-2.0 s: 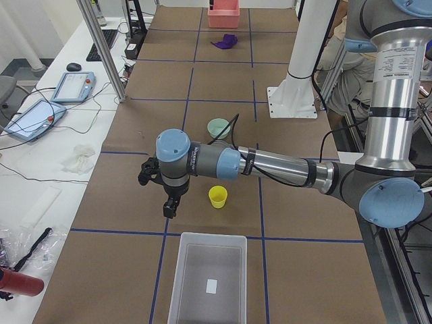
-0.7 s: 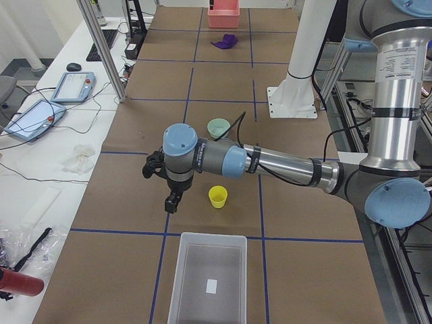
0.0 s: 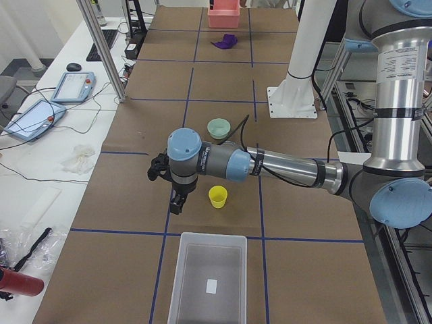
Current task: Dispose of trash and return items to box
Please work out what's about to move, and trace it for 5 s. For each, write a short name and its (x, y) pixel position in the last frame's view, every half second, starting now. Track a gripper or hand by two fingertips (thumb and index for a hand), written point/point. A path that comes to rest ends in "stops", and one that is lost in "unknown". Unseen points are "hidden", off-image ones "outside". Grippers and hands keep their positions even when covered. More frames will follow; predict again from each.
yellow cup: (217, 197) (217, 197) (217, 197) (217, 197) (217, 197) (217, 197) (217, 197) (213, 178) (208, 160) (200, 172) (193, 189)
reacher stick with green handle: hidden hidden hidden hidden hidden hidden hidden hidden (34, 47) (35, 51) (37, 56)
hand on the right: outside outside outside outside outside outside outside outside (61, 13)/(62, 16) (63, 16)/(64, 20) (65, 21)/(67, 25)
robot's left gripper: (179, 211)/(190, 189) (192, 199)/(201, 179) (199, 205)/(207, 187) (206, 212)/(215, 194) (213, 213)/(221, 196) (214, 215)/(222, 200) (216, 205)/(216, 204) (212, 185)/(212, 185) (202, 167)/(203, 166) (195, 151)/(195, 150) (183, 162)/(184, 162)
robot's right gripper: (212, 12)/(213, 7) (212, 11)/(213, 7) (212, 11)/(213, 7) (212, 11)/(212, 6) (212, 11)/(212, 6) (212, 11)/(212, 7) (211, 11)/(212, 6) (211, 11)/(211, 6) (212, 14)/(212, 10) (214, 19)/(214, 15) (215, 22)/(215, 18)

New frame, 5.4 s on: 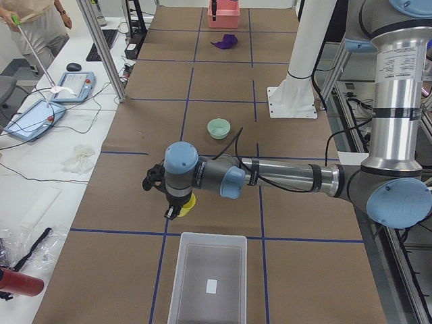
yellow cup: (186, 205) (201, 231) (215, 255) stops
purple cloth: (225, 42) (225, 42) (225, 42) (225, 42) (225, 42) (225, 42) (225, 42) (225, 42) (225, 42) (223, 36) (218, 25)
reacher stick with green handle: (38, 59) (54, 81) (69, 101) stops
hand on the left: (18, 16)/(16, 24) (34, 41)/(33, 48) (48, 63)/(47, 71) (45, 64)/(43, 71) (43, 65)/(39, 70) (37, 64)/(34, 69) (47, 50)/(44, 55) (58, 38)/(54, 43) (57, 41)/(53, 45) stops
hand on the right: (67, 24)/(70, 29) (56, 29)/(58, 33) (46, 33)/(48, 37) (42, 32)/(44, 37) (38, 32)/(41, 36) (46, 33)/(49, 37) (57, 27)/(60, 32) (63, 22)/(66, 26) (67, 22)/(69, 26) stops
robot's left gripper: (178, 217)/(178, 216) (200, 251)/(200, 250) (212, 264)/(212, 263) (214, 265)/(214, 264) (216, 265)/(217, 263) (208, 261)/(211, 251) (189, 229)/(195, 209) (183, 191)/(188, 169) (184, 167)/(188, 148) (198, 151)/(201, 134) (211, 143)/(212, 128)
robot's right gripper: (215, 23)/(215, 18) (215, 23)/(215, 18) (215, 23)/(215, 18) (215, 24)/(216, 19) (216, 26)/(216, 21) (219, 32)/(219, 27) (224, 38)/(225, 32) (230, 43)/(230, 36) (232, 43)/(232, 36) (232, 40)/(232, 39) (226, 31)/(226, 30)

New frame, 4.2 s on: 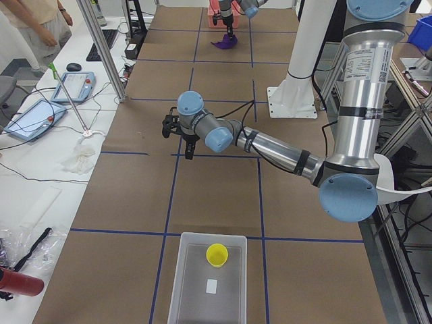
light green bowl: hidden hidden hidden (219, 128) (219, 128) (218, 127) (217, 125) (211, 129) (200, 138) (189, 147) (189, 192)
purple cloth: (225, 42) (221, 31) (216, 20) (211, 9) (213, 2) (217, 2) (220, 2) (223, 4) (224, 7) (225, 11) (225, 11)
robot's left gripper: (189, 159)/(193, 140) (205, 148)/(207, 131) (213, 141)/(213, 127) (215, 141)/(214, 127) (218, 142)/(218, 129) (218, 140)/(218, 136) (218, 135)/(218, 135) (211, 127)/(211, 126) (194, 124)/(194, 123) (183, 146)/(183, 146) (172, 209)/(172, 208)
robot's right gripper: (233, 42)/(233, 39) (231, 38)/(231, 37) (222, 23)/(222, 23) (216, 4)/(216, 4) outside outside outside outside (225, 2)/outside (218, 3)/outside (215, 3)/outside

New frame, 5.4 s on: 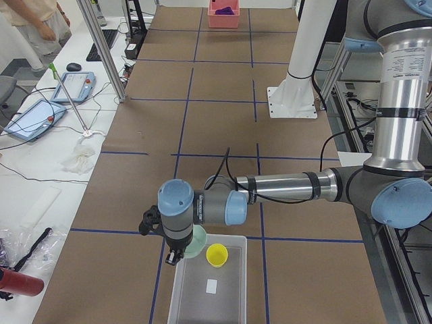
yellow cup: (217, 255) (216, 261) (216, 265) (217, 268) (218, 272) stops
light green bowl: (191, 241) hidden hidden hidden (211, 313) (212, 312) stops
hand on the left: (55, 36)/(51, 40) (54, 39)/(50, 44) (53, 41)/(50, 47) (53, 41)/(50, 47) (53, 41)/(49, 47) (53, 41)/(49, 47) (53, 41)/(49, 47) (53, 41)/(50, 47) (54, 41)/(51, 47) (56, 45)/(53, 51) (59, 50)/(55, 56)
hand on the right: (67, 23)/(69, 27) (69, 24)/(71, 28) (70, 24)/(73, 28) (70, 24)/(73, 28) (70, 24)/(72, 28) (69, 24)/(71, 28) (67, 24)/(70, 28) (67, 24)/(69, 28) (67, 24)/(69, 28) (78, 24)/(82, 27) (92, 25)/(96, 26)
robot's left gripper: (183, 260)/(184, 259) (202, 288)/(202, 287) (207, 304)/(207, 303) (214, 308)/(214, 307) (213, 319)/(216, 306) (195, 311)/(204, 282) (172, 248)/(183, 221) (182, 208)/(188, 186) (186, 206)/(193, 183) (182, 210)/(189, 188) (182, 211)/(189, 189)

